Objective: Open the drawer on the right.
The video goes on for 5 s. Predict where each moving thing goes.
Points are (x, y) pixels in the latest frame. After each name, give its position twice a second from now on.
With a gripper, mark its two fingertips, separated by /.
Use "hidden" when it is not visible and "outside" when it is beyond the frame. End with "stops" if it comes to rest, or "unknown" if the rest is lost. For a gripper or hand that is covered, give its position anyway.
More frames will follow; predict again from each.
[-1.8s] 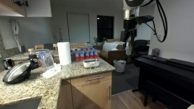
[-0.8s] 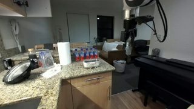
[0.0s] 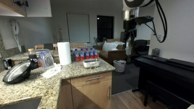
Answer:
gripper: (132, 44)/(125, 48) (130, 52)/(123, 56) (127, 60)/(123, 65) (123, 63)/(123, 69) (122, 63)/(121, 69) (111, 67)/(109, 74) (105, 71)/(102, 77) (104, 73)/(102, 80) (100, 78)/(101, 86) (98, 80)/(100, 89) (97, 79)/(98, 88)

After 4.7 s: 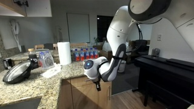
gripper: (98, 80)/(100, 89) (96, 81)/(98, 90) (97, 83)/(99, 92) (96, 79)/(98, 87) (96, 79)/(97, 87) (96, 79)/(97, 87) (96, 79)/(98, 87) (96, 82)/(98, 91) (90, 83)/(91, 91) (85, 77)/(85, 85) (89, 71)/(87, 78)

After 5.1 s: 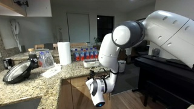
gripper: (90, 71)/(88, 77) (93, 70)/(91, 77) (98, 74)/(97, 80) (96, 78)/(96, 85) (93, 77)/(93, 83) (93, 77)/(93, 80) (93, 77)/(93, 78) stops

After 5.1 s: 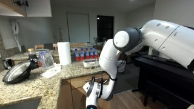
wooden drawer with cutlery tray: (91, 80) (92, 81) (92, 81) (92, 83) (93, 85) (94, 85) (94, 86) (95, 87) (95, 87) stops
gripper: (93, 77)/(93, 78) (94, 78)/(94, 79) (94, 78)/(94, 79) (96, 81)/(96, 82) (98, 84)/(98, 85) (98, 85)/(98, 86) (99, 86)/(99, 87) (99, 87)/(99, 88) (100, 88)/(100, 89) (100, 88)/(100, 89) (101, 89)/(101, 91)

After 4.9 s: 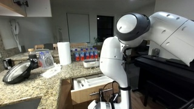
gripper: (101, 89)/(101, 91) (101, 90)/(101, 91) (101, 90)/(101, 92) (102, 91)/(102, 92) (102, 92)/(102, 94) (103, 93)/(103, 94) (103, 93)/(103, 95) (103, 95)/(103, 102) outside outside outside

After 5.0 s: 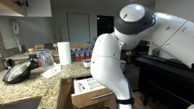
gripper: outside (81, 102)/outside (77, 82)/(72, 96) (80, 68)/(73, 79) (81, 63)/(71, 71) (78, 61)/(65, 62) (89, 60)/(78, 58) (101, 60)/(90, 60) (106, 64)/(96, 66) (103, 70)/(94, 72) (103, 78)/(94, 81)

